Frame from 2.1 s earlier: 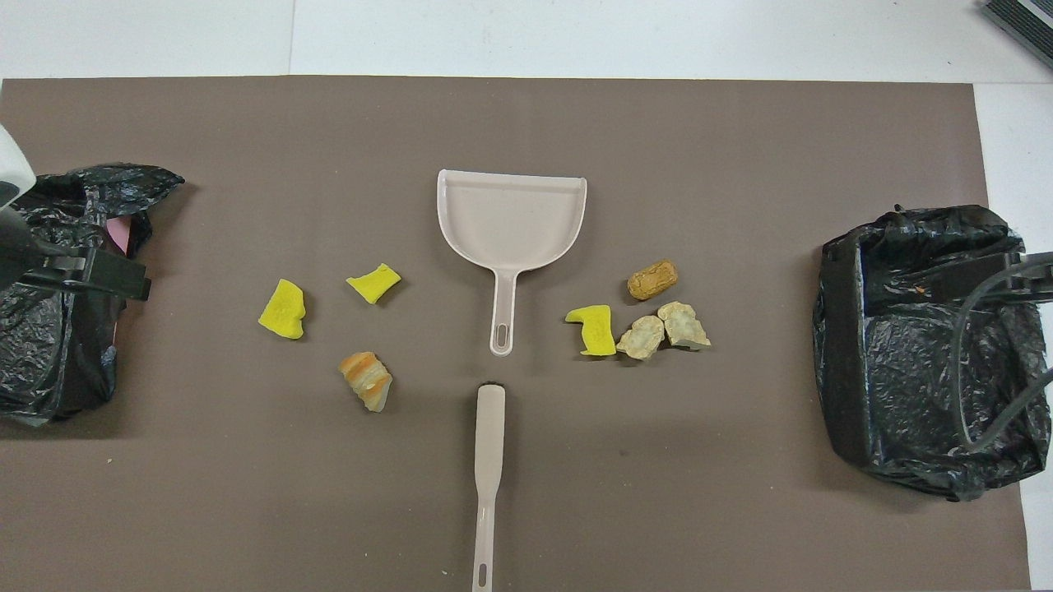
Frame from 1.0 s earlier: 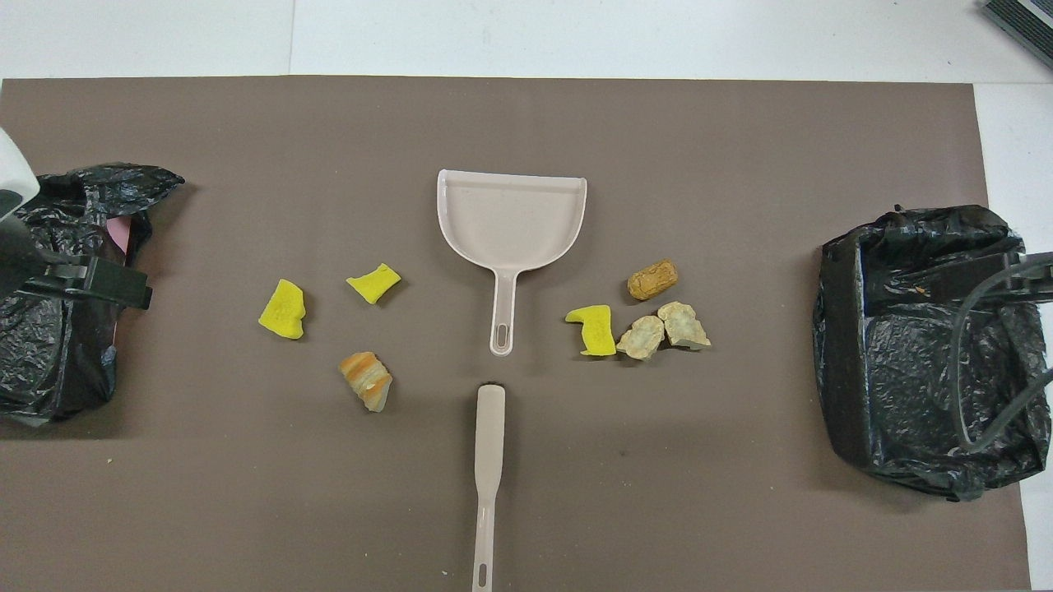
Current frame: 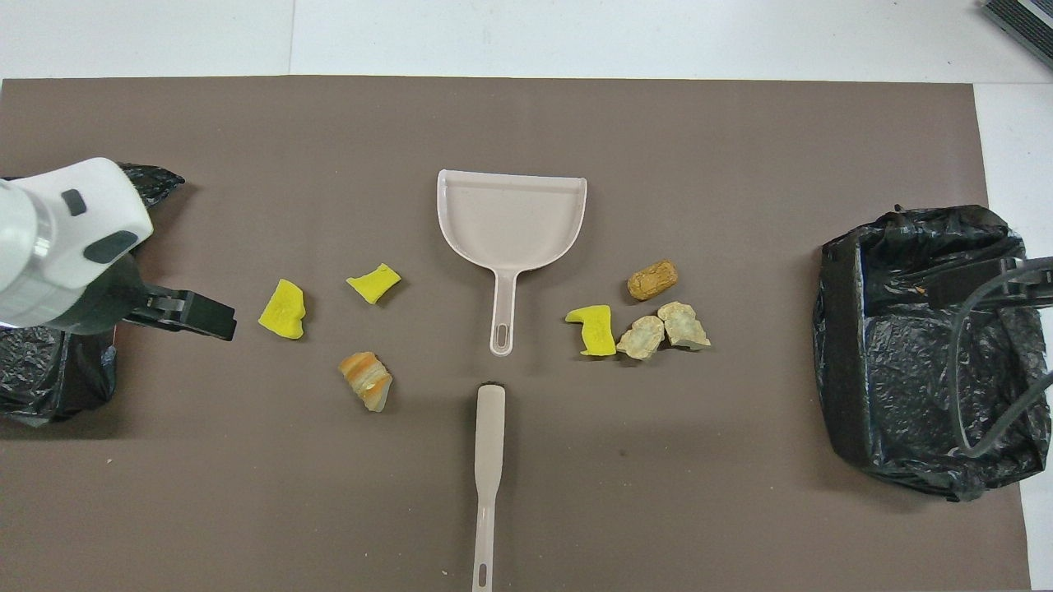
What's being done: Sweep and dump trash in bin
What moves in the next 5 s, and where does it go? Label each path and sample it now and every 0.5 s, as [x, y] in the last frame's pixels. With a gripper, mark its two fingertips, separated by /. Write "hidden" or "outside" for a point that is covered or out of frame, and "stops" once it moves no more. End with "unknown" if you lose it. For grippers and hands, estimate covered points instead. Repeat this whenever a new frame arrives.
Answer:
beige hand brush: [487, 488] [487, 488] [487, 488] [487, 488] [487, 488] [483, 488] [475, 480] [404, 417] [301, 353] [202, 336] [196, 342]
robot's left gripper: [300, 348]/[225, 331] [395, 408]/[322, 392] [468, 462]/[399, 450] [512, 518]/[448, 511] [508, 528]/[445, 521] [489, 525]/[464, 522] [471, 507]/[454, 506] [412, 437]/[394, 439] [295, 383]/[276, 384] [189, 374]/[171, 372] [228, 381]/[212, 378]
robot's right gripper: [1032, 296]/[935, 297] [1019, 298]/[922, 300] [1018, 298]/[922, 302] [1018, 297]/[922, 301] [1017, 297]/[922, 301] [1017, 297]/[922, 301] [1015, 297]/[920, 302] [924, 287]/[831, 293] [698, 266]/[622, 265] [565, 289]/[501, 284] [533, 306]/[472, 303]

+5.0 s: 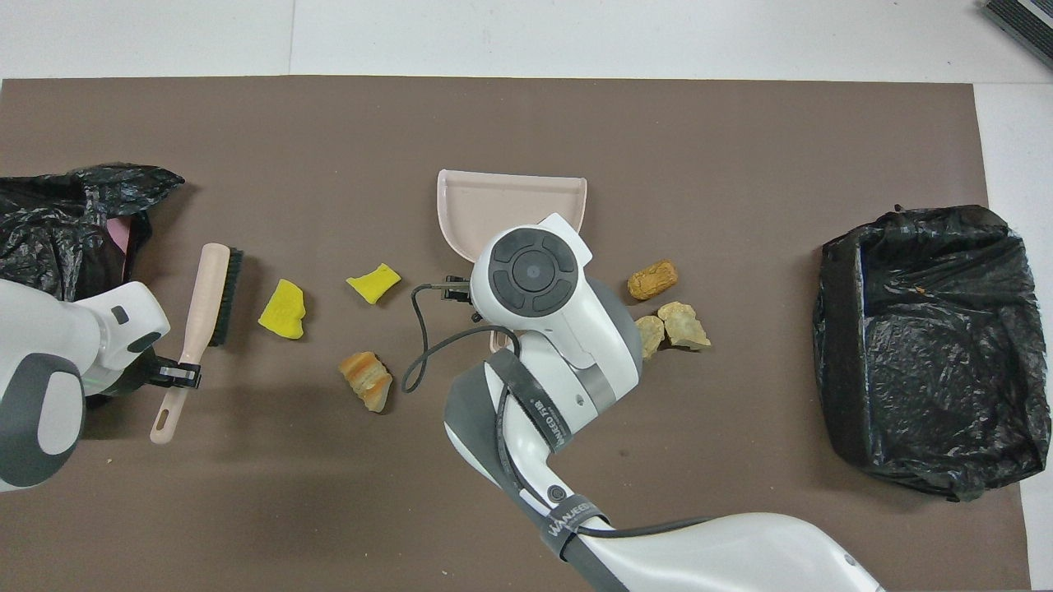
beige dustpan: [510, 243] [501, 239] [480, 230] [527, 235] [538, 307] [515, 351] [508, 349] stops
beige hand brush: [194, 342] [230, 343] [287, 341] [273, 334] [276, 346] [285, 354] [310, 359] [397, 378] [386, 410] [344, 462] [356, 460]
thick yellow sponge piece: [283, 309] [305, 314] [356, 324] [364, 326] [364, 326] [364, 326] [384, 335] [466, 370] [482, 379] stops
small yellow sponge piece: [375, 283] [381, 284] [394, 286] [397, 286] [397, 286] [397, 286] [411, 287] [467, 289] [475, 294] stops
orange-striped bread piece: [367, 380] [368, 381] [370, 383] [370, 383] [370, 383] [370, 383] [370, 383] hidden hidden [393, 405] [409, 385]
robot's left gripper: [222, 381]/[205, 378] [289, 389]/[274, 383] [294, 381]/[279, 375] [272, 370]/[255, 368] [276, 383]/[259, 382] [295, 389]/[278, 387] [350, 403]/[336, 396] [412, 423]/[397, 417] [384, 450]/[366, 451] [361, 501]/[344, 510] [393, 495]/[377, 503]
robot's right gripper: [532, 306]/[471, 302] [520, 318]/[489, 317] [520, 312]/[500, 318] [628, 290]/[614, 307] [637, 324]/[633, 346] [591, 358]/[588, 379] stops

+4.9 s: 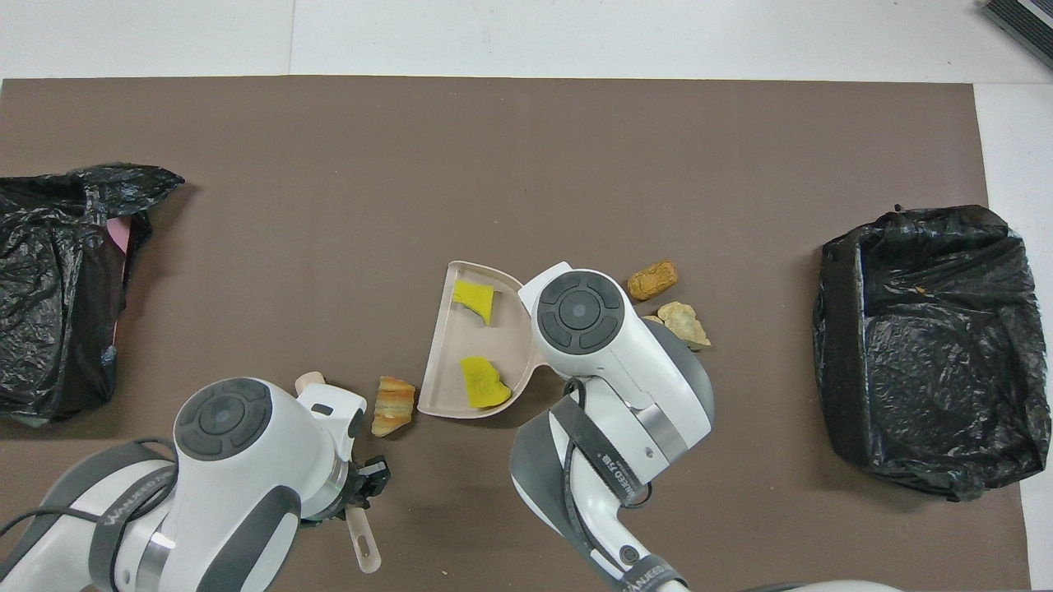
beige dustpan: [502, 344] [505, 342] [514, 335] [525, 327] [616, 306] [826, 314] [986, 356] [1010, 383] [1004, 389] [1024, 407] [1016, 404]
beige hand brush: [341, 472] [406, 422] [409, 402] [400, 387] [404, 399] [456, 462] [481, 493] stops
thick yellow sponge piece: [484, 383] [495, 363] [508, 363] [521, 366] [611, 353] [812, 367] [976, 406] [997, 421] [985, 422] [1011, 436] [1004, 438]
small yellow sponge piece: [474, 299] [481, 286] [493, 279] [506, 272] [596, 248] [791, 253] [941, 291] [948, 320] [931, 331] [947, 356] [923, 366]
orange-striped bread piece: [393, 405] [461, 321] [486, 315] [504, 321] [595, 304] [792, 315] [948, 355] [945, 378] [906, 384] [911, 389] [904, 394]
robot's left gripper: [378, 503]/[361, 512] [425, 456]/[409, 462] [458, 443]/[442, 445] [416, 418]/[399, 421] [421, 439]/[404, 442] [483, 517]/[466, 520] [493, 502]/[451, 511] [446, 396]/[384, 415] [353, 316]/[286, 327] [258, 282]/[185, 284] [174, 277]/[92, 275]
robot's right gripper: [590, 353]/[586, 374] [591, 353]/[587, 373] [591, 353]/[587, 374] [605, 345]/[601, 366] [773, 327]/[767, 351] [1009, 346]/[1004, 371] outside outside outside outside outside

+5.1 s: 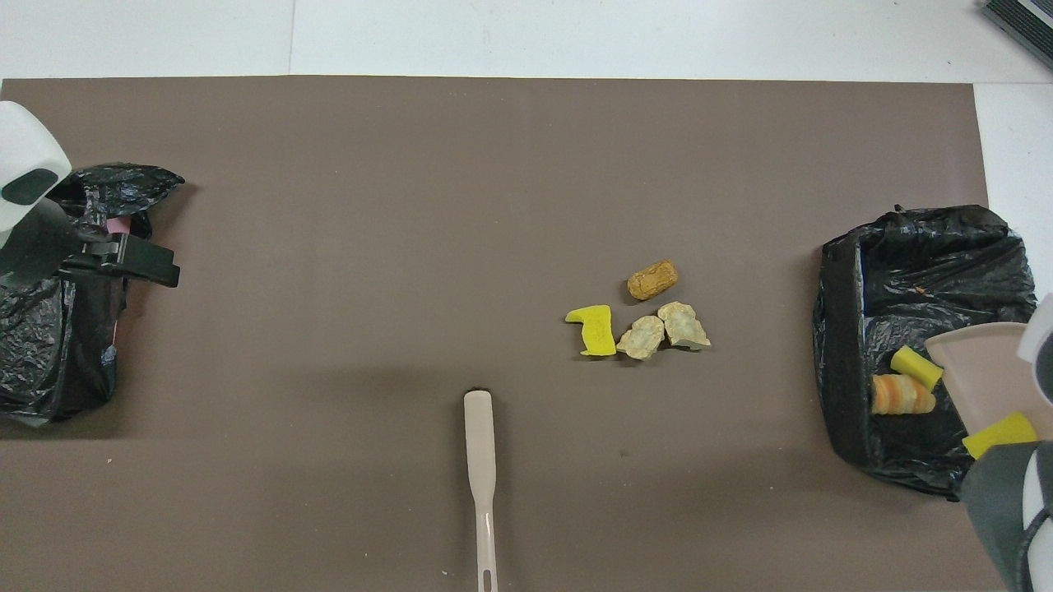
beige dustpan: [1014, 403] [993, 396] [1004, 381] [1007, 378] [854, 331] [699, 284] [567, 236] [538, 224] [489, 234] [476, 241] [476, 243]
thick yellow sponge piece: [1000, 437] [967, 439] hidden hidden [976, 423] hidden [976, 423] stops
robot's left gripper: [169, 275]/[86, 274] [156, 279]/[71, 277] [146, 285]/[57, 281] [146, 285]/[57, 280] [140, 285]/[51, 281] [139, 285]/[50, 281] [142, 285]/[53, 280] [146, 285]/[57, 280] [150, 287]/[61, 281] [198, 280]/[114, 269] [275, 261]/[201, 246]
robot's right gripper: outside outside outside outside [989, 376]/[975, 403] [788, 381]/[763, 395] [584, 320]/[560, 322] [480, 321]/[458, 322] [489, 308]/[468, 308] [497, 317]/[453, 319] [528, 369]/[461, 374]

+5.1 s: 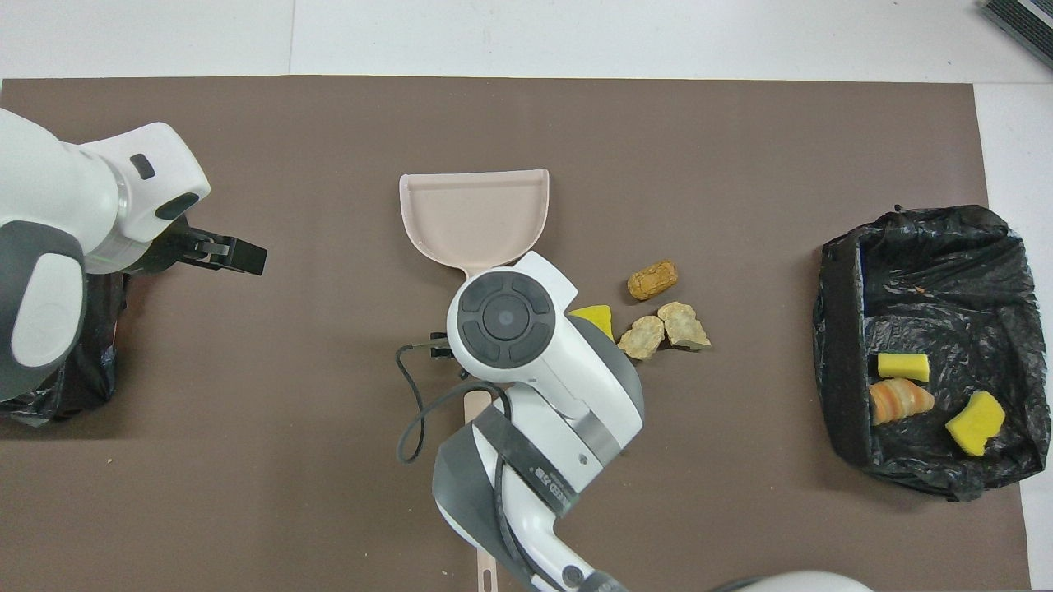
beige dustpan: [476, 243] [476, 243] [476, 243] [476, 243] [470, 238] [434, 212] [382, 182] [364, 218] [315, 251] [312, 267] [336, 294]
beige hand brush: [482, 495] [482, 495] [482, 495] [477, 496] [475, 493] [482, 488] [488, 485] [497, 489] [487, 490] [492, 482] [588, 409]
robot's left gripper: [298, 262]/[226, 246] [417, 260]/[351, 255] [486, 280]/[424, 281] [495, 299]/[451, 299] [481, 302]/[461, 302] [428, 274]/[406, 271] [341, 261]/[320, 251] [296, 285]/[282, 268] [228, 301]/[221, 281] [221, 300]/[220, 279] [297, 318]/[297, 297]
robot's right gripper: [526, 396]/[457, 403] [509, 536]/[441, 556] [516, 542]/[454, 561] [501, 540]/[464, 552] [493, 540]/[477, 545] [499, 531]/[494, 533] [508, 532]/[494, 536] [519, 528]/[483, 540] [507, 529]/[489, 535] [539, 493]/[521, 497] [686, 406]/[667, 409]

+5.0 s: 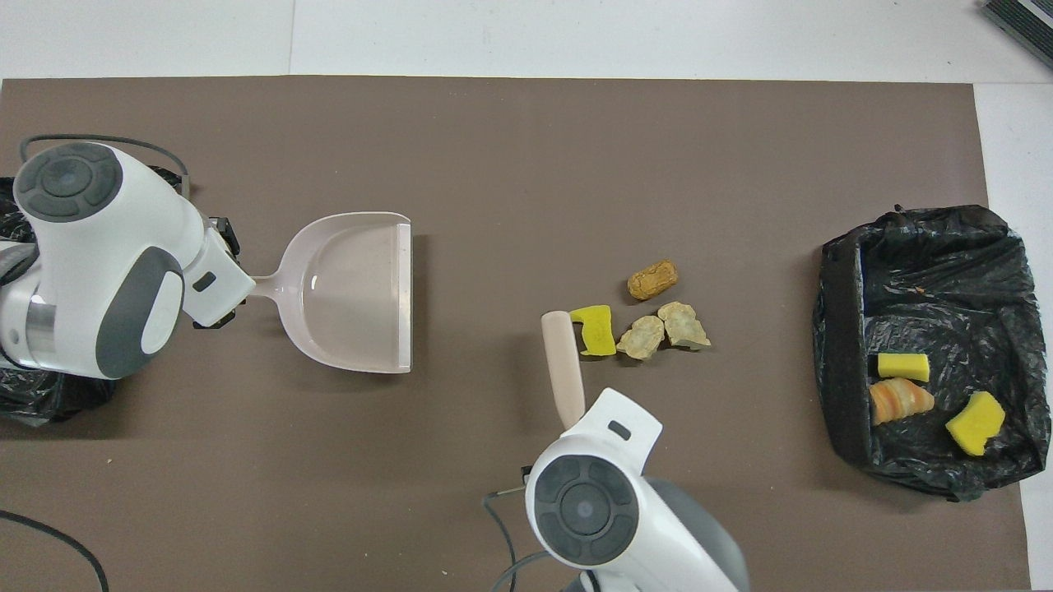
beige dustpan: [323, 291] [451, 324] [482, 332] [480, 333] [477, 335] [477, 335] [475, 331] [474, 319] [424, 289] [313, 248] [200, 234]
beige hand brush: [573, 418] [717, 337] [724, 327] [710, 342] [612, 368] [591, 364] [543, 349] [602, 328] [609, 403] [548, 465] [523, 487]
L-shaped yellow sponge piece: [592, 329] [592, 329] [592, 329] [586, 333] [536, 364] [509, 375] [483, 365] [475, 354] [419, 324] [305, 289] [192, 279]
brown nugget: [652, 281] [652, 281] [652, 281] [642, 284] [564, 307] [542, 299] [488, 293] [478, 283] [428, 251] [317, 209] [211, 191]
pale bread piece with orange crust: [642, 337] [642, 337] [642, 337] [633, 340] [569, 366] [547, 375] [516, 371] [514, 361] [462, 334] [351, 300] [242, 293]
pale bread chunk: [683, 326] [683, 326] [683, 326] [671, 328] [589, 345] [562, 344] [512, 333] [515, 324] [465, 294] [353, 256] [245, 242]
robot's left gripper: [287, 315]/[288, 294] [375, 348]/[371, 328] [398, 366]/[393, 347] [398, 368]/[393, 348] [398, 372]/[392, 352] [405, 369]/[400, 350] [410, 364]/[405, 344] [395, 351]/[390, 332] [336, 314]/[331, 294] [224, 280]/[220, 258] [81, 273]/[79, 249]
robot's right gripper: [675, 412]/[655, 414] [751, 364]/[732, 370] [753, 354]/[735, 362] [747, 371]/[730, 379] [642, 402]/[625, 407] [581, 390]/[564, 393] [555, 385]/[537, 388] [646, 364]/[627, 367] [626, 463]/[607, 466] [550, 525]/[530, 525] [530, 532]/[512, 532]

